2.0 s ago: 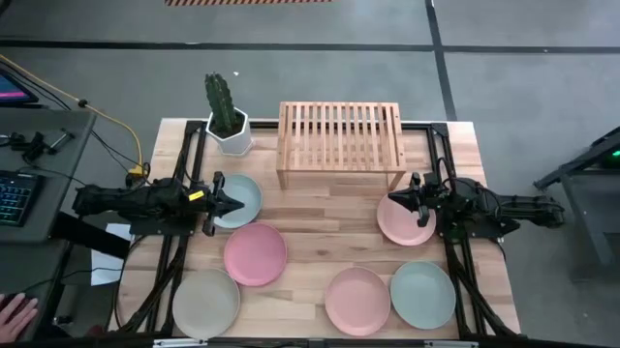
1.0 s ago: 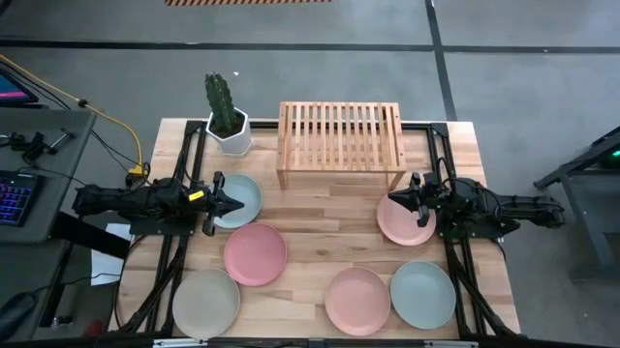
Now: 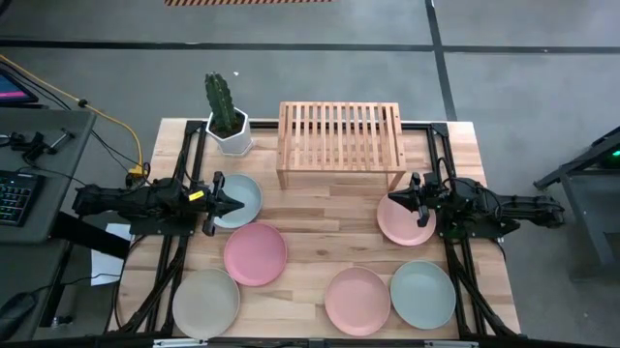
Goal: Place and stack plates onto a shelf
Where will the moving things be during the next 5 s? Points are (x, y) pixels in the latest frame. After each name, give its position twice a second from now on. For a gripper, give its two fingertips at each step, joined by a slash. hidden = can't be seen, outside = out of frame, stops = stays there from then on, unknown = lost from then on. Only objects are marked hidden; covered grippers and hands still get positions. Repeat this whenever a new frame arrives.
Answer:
robot's right gripper: (388, 196)/(388, 196) (388, 196)/(388, 196) (388, 196)/(388, 196) (388, 196)/(388, 196) (388, 196)/(388, 196) (388, 196)/(388, 196) (388, 196)/(388, 196) (392, 178)/(392, 178) (389, 186)/(389, 186) (358, 229)/(360, 225) (380, 278)/(384, 271)

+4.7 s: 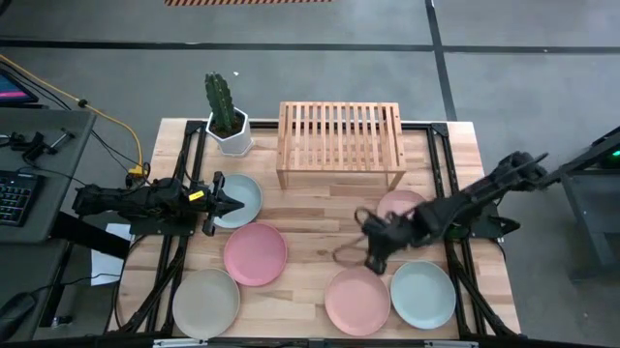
light pink plate: (357, 302) (357, 302) (357, 302) (357, 303) (353, 304) (349, 280) (360, 169) (383, 133) (382, 131) (377, 132) (373, 134)
robot's right gripper: (368, 255)/(371, 248) (380, 280)/(385, 274) (373, 275)/(378, 269) (373, 282)/(378, 276) (365, 280)/(365, 280) (363, 262)/(363, 262) (391, 155)/(391, 155) (414, 137)/(414, 137) (412, 137)/(412, 137) (404, 138)/(404, 138) (399, 138)/(404, 139)

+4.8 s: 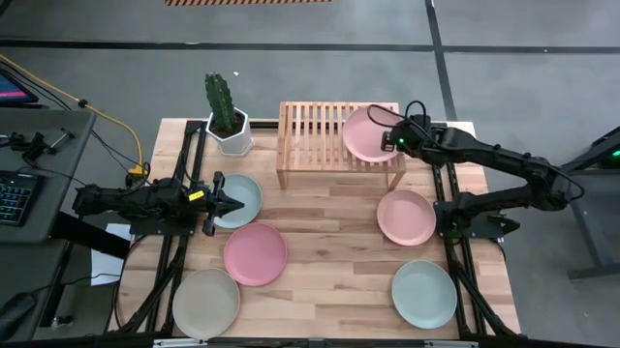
robot's left gripper: (245, 206)/(245, 206) (245, 206)/(245, 206) (245, 206)/(245, 206) (245, 206)/(245, 206) (245, 206)/(245, 206) (243, 203)/(243, 203) (252, 199)/(251, 205) (265, 200)/(270, 210) (261, 198)/(269, 206) (253, 195)/(262, 202) (250, 199)/(259, 206)
robot's right gripper: (401, 138)/(403, 138) (401, 135)/(409, 135) (395, 156)/(402, 152) (364, 211)/(369, 203) (360, 236)/(365, 229) (366, 249)/(370, 243) (344, 248)/(346, 239) (338, 231)/(341, 222) stops

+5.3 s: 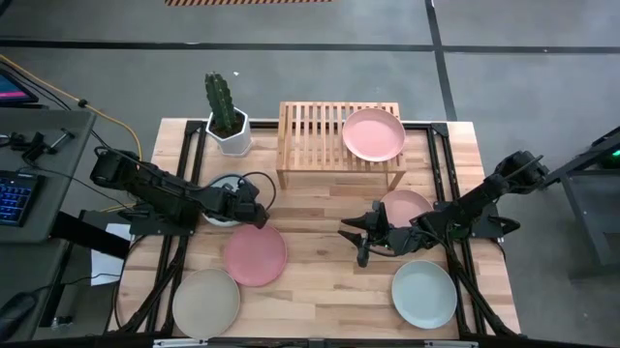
light blue plate: (229, 199) (230, 195) (239, 187) (278, 153) (306, 134) stops
robot's left gripper: (251, 199)/(258, 204) (250, 204)/(250, 205) (247, 213)/(247, 213) (288, 182)/(288, 182) (310, 167)/(310, 167) (309, 159)/(309, 159) (309, 158)/(309, 158) (311, 157)/(311, 158) (313, 158)/(313, 159) (313, 155)/(313, 161) (301, 170)/(301, 177)
robot's right gripper: (338, 231)/(341, 223) (338, 231)/(341, 223) (338, 231)/(341, 223) (334, 228)/(336, 219) (347, 239)/(349, 228) stops

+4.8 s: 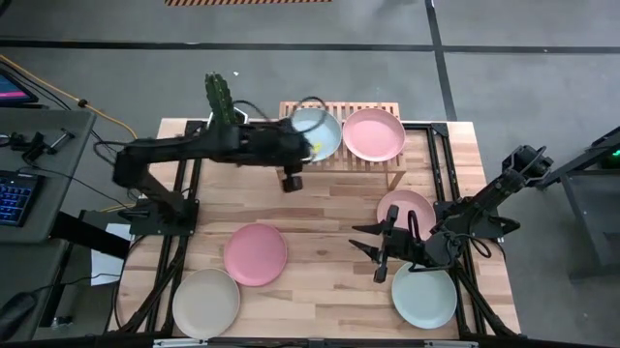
dark pink plate: (255, 254) (255, 254) (255, 254) (255, 254) (260, 256) (265, 257) (292, 242) (342, 133) (374, 117) (375, 122) (378, 134)
robot's left gripper: (307, 152)/(308, 160) (285, 232)/(283, 240) (271, 225)/(271, 232) (267, 220)/(266, 230) (266, 220)/(267, 231) (269, 227)/(269, 228) (288, 203)/(288, 203) (319, 105)/(319, 105) (349, 97)/(349, 97) (351, 102)/(351, 102) (357, 110)/(357, 110)

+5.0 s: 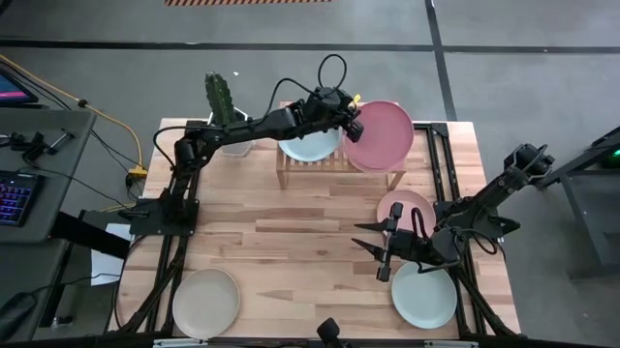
light pink plate: (406, 217) (406, 217) (406, 217) (406, 217) (406, 217) (406, 217) (406, 217) (406, 216) (406, 215) (362, 233) (336, 244)
robot's left gripper: (357, 110)/(357, 110) (356, 108)/(359, 111) (341, 88)/(347, 96) (307, 162)/(307, 173) (275, 197)/(274, 208) stops
robot's right gripper: (353, 238)/(355, 226) (353, 238)/(355, 227) (355, 229)/(359, 218) (357, 223)/(362, 213) (344, 226)/(348, 216) (346, 249)/(348, 241) (380, 242)/(387, 238) (382, 233)/(389, 229) (386, 232)/(387, 231) (355, 259)/(355, 259) (344, 246)/(344, 246)

